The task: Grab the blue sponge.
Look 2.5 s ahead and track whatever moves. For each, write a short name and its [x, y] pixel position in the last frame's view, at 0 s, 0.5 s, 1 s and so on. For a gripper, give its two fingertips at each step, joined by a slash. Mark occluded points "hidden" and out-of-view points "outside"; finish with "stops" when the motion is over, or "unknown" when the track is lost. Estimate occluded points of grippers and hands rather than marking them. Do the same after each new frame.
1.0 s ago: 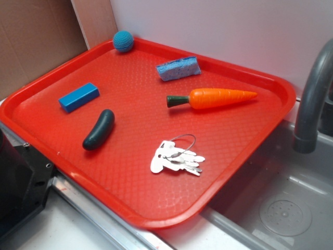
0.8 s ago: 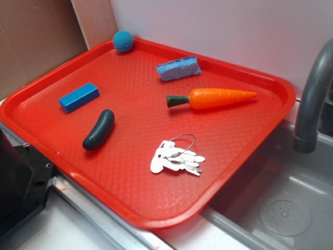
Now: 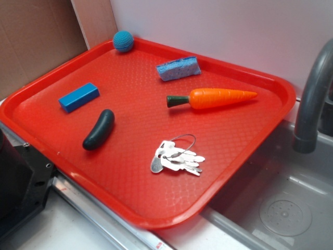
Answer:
robot's right gripper: outside outside/[170, 12] [153, 35]/[169, 52] [160, 44]/[177, 59] [166, 53]/[182, 71] [165, 64]/[180, 81]

